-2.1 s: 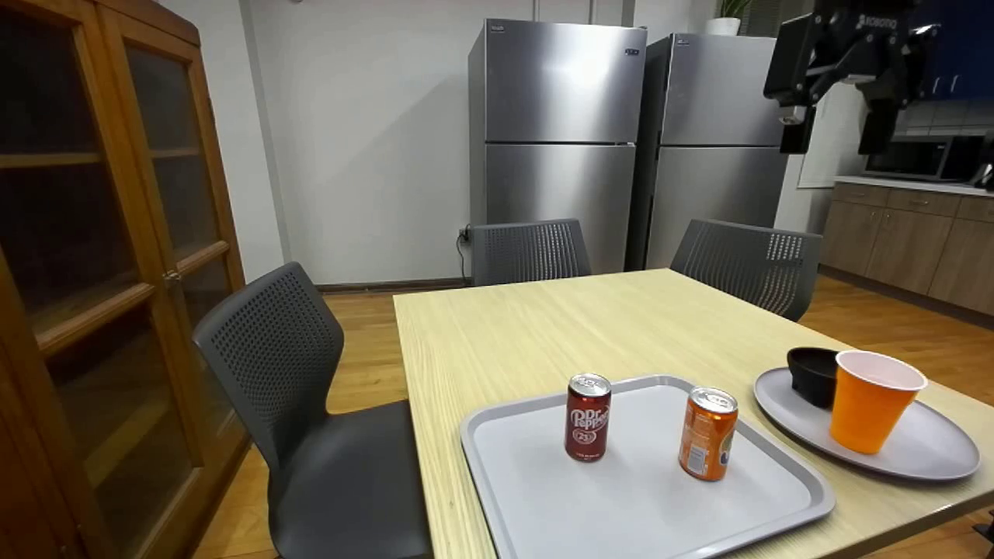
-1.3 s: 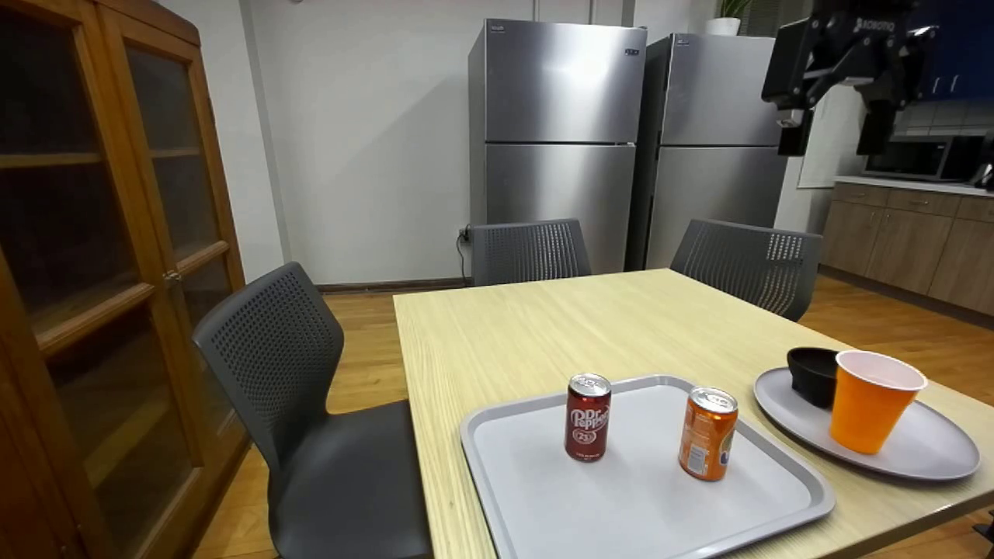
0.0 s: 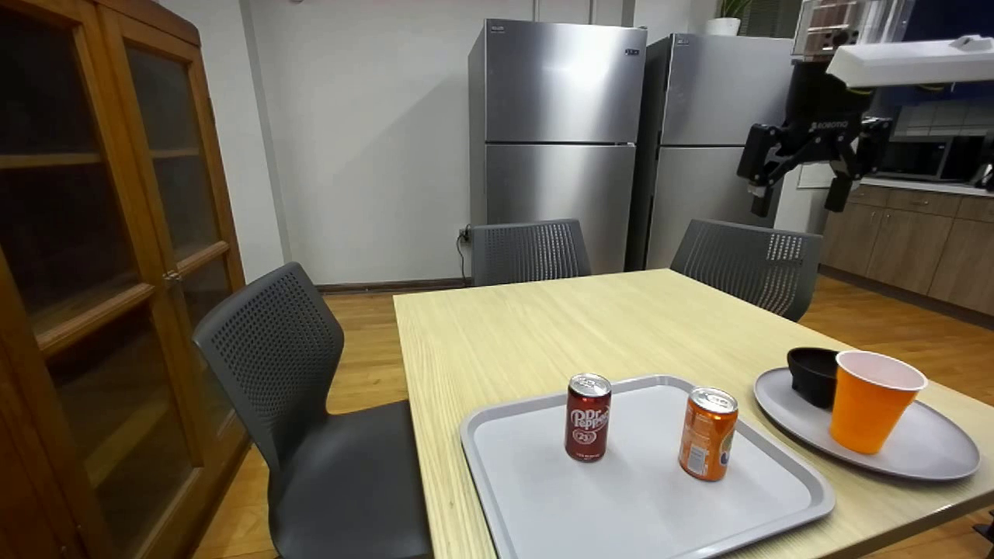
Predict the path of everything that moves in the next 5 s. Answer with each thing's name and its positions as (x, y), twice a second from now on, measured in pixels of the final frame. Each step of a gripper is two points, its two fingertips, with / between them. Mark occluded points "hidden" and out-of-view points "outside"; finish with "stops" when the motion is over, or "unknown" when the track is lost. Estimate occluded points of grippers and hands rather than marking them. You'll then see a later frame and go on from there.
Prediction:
gripper: (828, 209)/(762, 215) (832, 230)/(767, 234) (833, 249)/(770, 253) (826, 269)/(765, 273) (827, 288)/(767, 293) (829, 309)/(769, 312) (829, 337)/(768, 340) (824, 358)/(764, 359) (813, 368)/(767, 368) (794, 370)/(783, 370) (789, 357)/(784, 357)

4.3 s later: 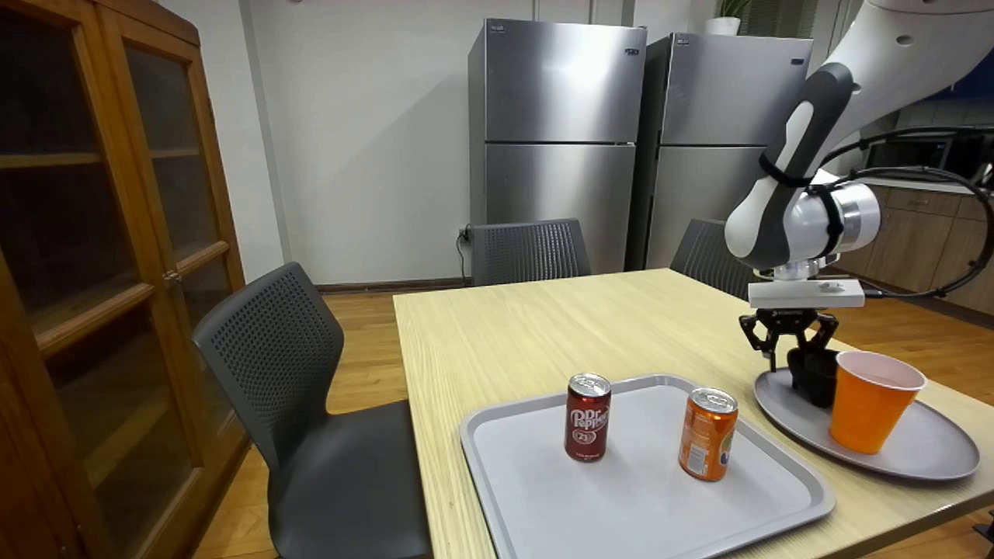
black bowl: (822, 377) (823, 369) (819, 349) (796, 332) (767, 320) (741, 320) (726, 327) (719, 332) (714, 337) stops
gripper: (802, 370)/(774, 371) (792, 364)/(786, 364) (783, 344)/(777, 344) (762, 325)/(757, 326) (734, 316)/(729, 316) (709, 317)/(704, 317) (695, 325)/(691, 326) (689, 331)/(685, 332) (690, 330)/(679, 332) (702, 321)/(665, 326) (706, 306)/(661, 312)

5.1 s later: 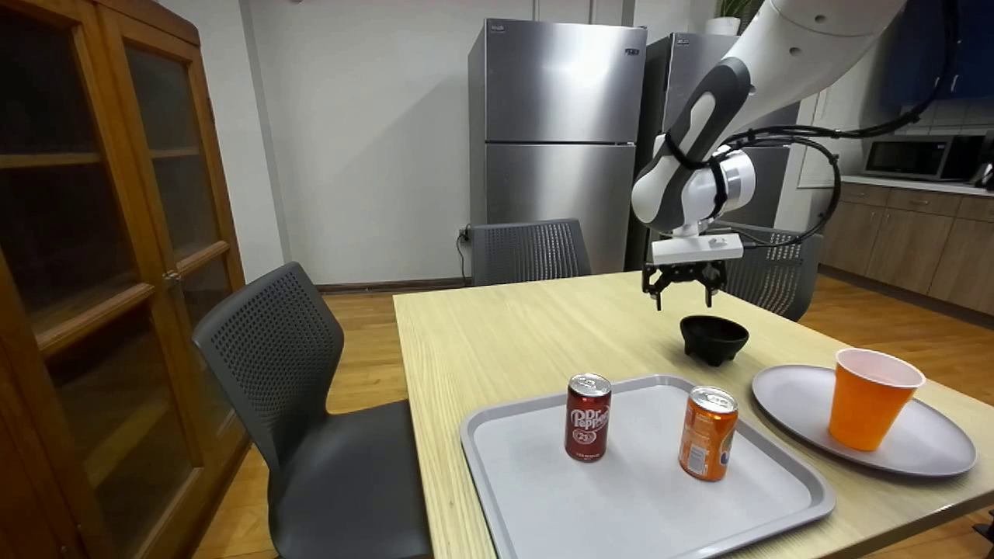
gripper: (707, 305)/(662, 310) (718, 291)/(671, 296) (734, 281)/(683, 287) (759, 276)/(704, 284) (794, 284)/(735, 293) (827, 302)/(762, 309) (851, 323)/(781, 330) (870, 345)/(797, 351) (881, 366)/(807, 373) (879, 376)/(808, 381) (853, 380)/(825, 382)

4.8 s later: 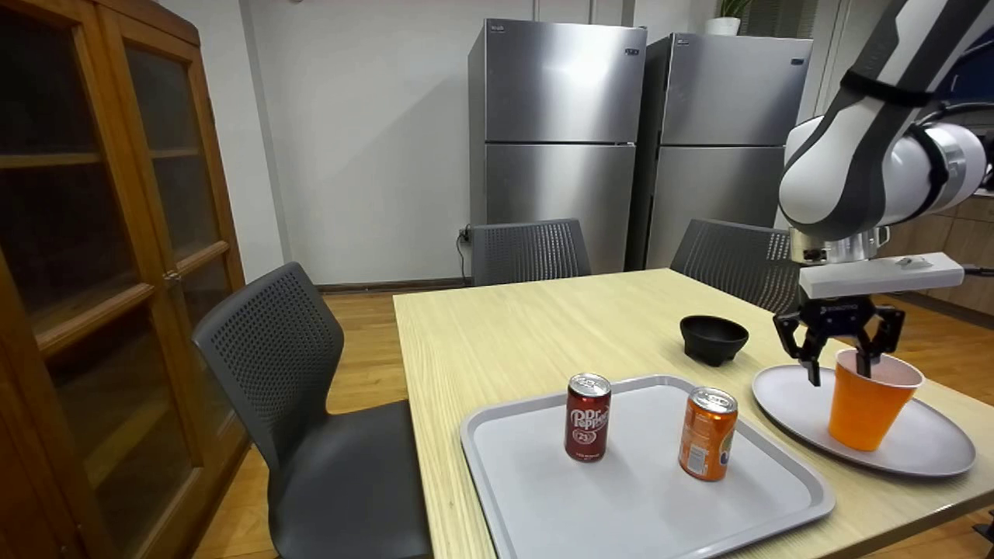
orange plastic cup: (870, 398) (870, 396) (862, 373) (853, 348) (845, 325) (836, 312) (825, 311) (817, 317) (813, 322) stops
gripper: (863, 380)/(818, 384) (841, 378)/(838, 378) (838, 367)/(835, 367) (828, 338)/(825, 338) (821, 309)/(818, 309) (815, 295)/(812, 295) (804, 297)/(802, 297) (798, 305)/(795, 305) (793, 308)/(790, 308) (793, 313)/(791, 313) (798, 314)/(784, 314)

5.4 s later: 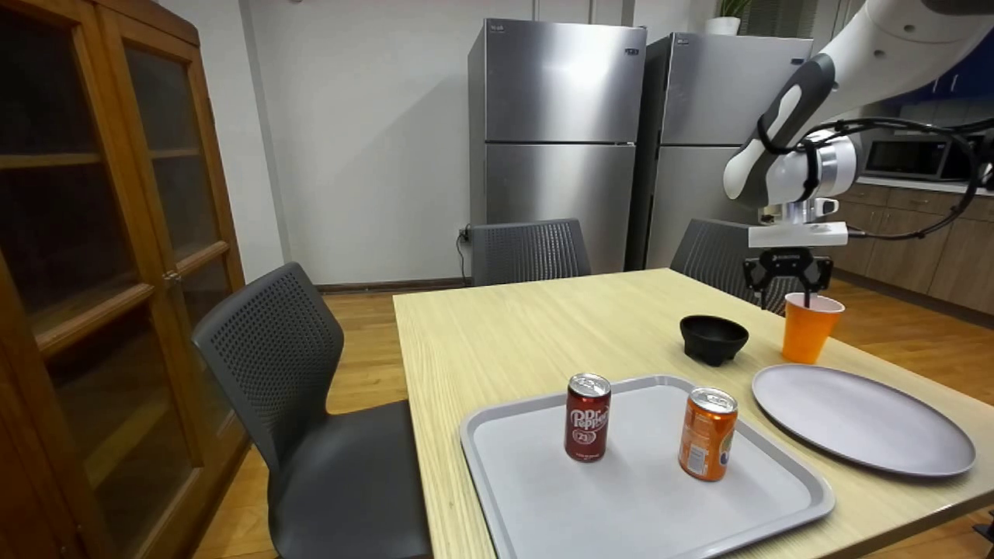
gripper: (806, 309)/(768, 310) (805, 275)/(753, 275) (794, 251)/(741, 250) (776, 243)/(719, 244) (754, 242)/(695, 246) (725, 248)/(662, 254) (687, 265)/(624, 277) (653, 292)/(591, 307) (644, 342)/(584, 359) (642, 374)/(583, 393) (630, 385)/(572, 404)

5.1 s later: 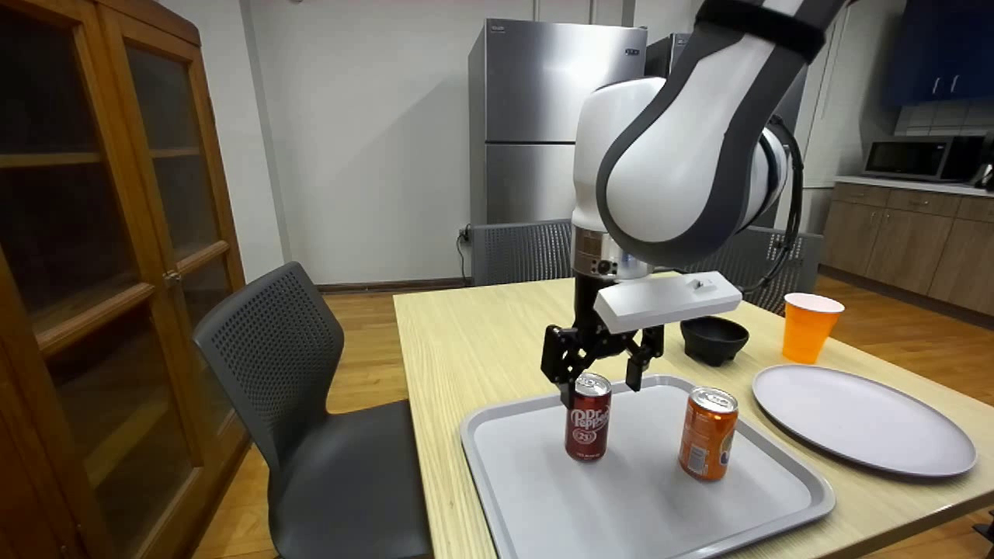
dark red Dr Pepper can: (587, 418) (587, 418) (587, 418) (582, 417) (578, 400) (593, 352) (635, 311) (686, 292) (749, 294) (801, 306) (836, 320)
gripper: (628, 386)/(570, 405) (621, 390)/(564, 408) (613, 388)/(558, 405) (601, 397)/(563, 408) (596, 384)/(559, 394) (609, 334)/(572, 338) (655, 294)/(618, 295) (708, 278)/(672, 279) (771, 279)/(734, 280) (832, 291)/(791, 291) (869, 313)/(826, 312)

